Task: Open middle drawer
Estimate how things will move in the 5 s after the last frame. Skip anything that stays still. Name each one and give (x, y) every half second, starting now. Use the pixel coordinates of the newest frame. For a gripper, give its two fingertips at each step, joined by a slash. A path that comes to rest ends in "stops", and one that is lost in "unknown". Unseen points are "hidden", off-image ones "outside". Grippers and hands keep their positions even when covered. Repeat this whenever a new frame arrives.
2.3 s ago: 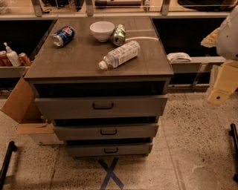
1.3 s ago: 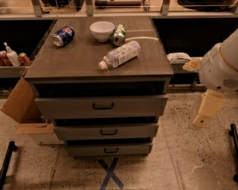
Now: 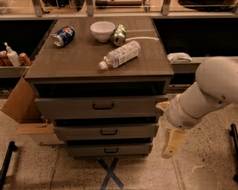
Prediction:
robot gripper: (156, 106)/(164, 157) (149, 122)/(155, 168) (146, 127)/(151, 171) (145, 128)/(149, 170) (144, 129)/(148, 169) (143, 128)/(148, 168) (141, 126)/(146, 165) (138, 123)/(143, 161) (136, 121)/(141, 157) (134, 118)/(138, 153) (132, 118)/(136, 152)

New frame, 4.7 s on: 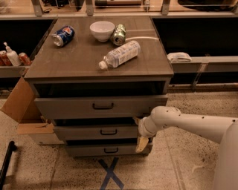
gray drawer with black handle: (106, 129) (106, 129) (106, 129) (106, 131) (106, 136) (106, 140) (106, 143) stops
robot gripper: (133, 117)/(137, 152) (131, 118)/(135, 152) (129, 119)/(133, 153) (129, 124)/(131, 150) (129, 135)/(131, 148) (131, 142)/(132, 153) (133, 150)/(133, 157) (132, 147)/(134, 159) (132, 138)/(138, 166) (132, 133)/(141, 172) (131, 135)/(141, 175)

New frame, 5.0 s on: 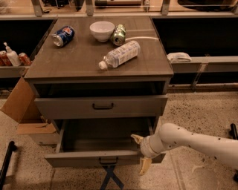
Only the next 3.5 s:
gray drawer with black handle: (106, 143) (105, 144) (105, 146) (105, 148) (105, 151) stops
robot gripper: (131, 135)/(141, 175) (130, 142)/(137, 172) (129, 149)/(134, 170) (129, 157)/(132, 170) (129, 161)/(132, 173) (129, 162)/(133, 175) (131, 161)/(137, 180) (134, 146)/(145, 184)

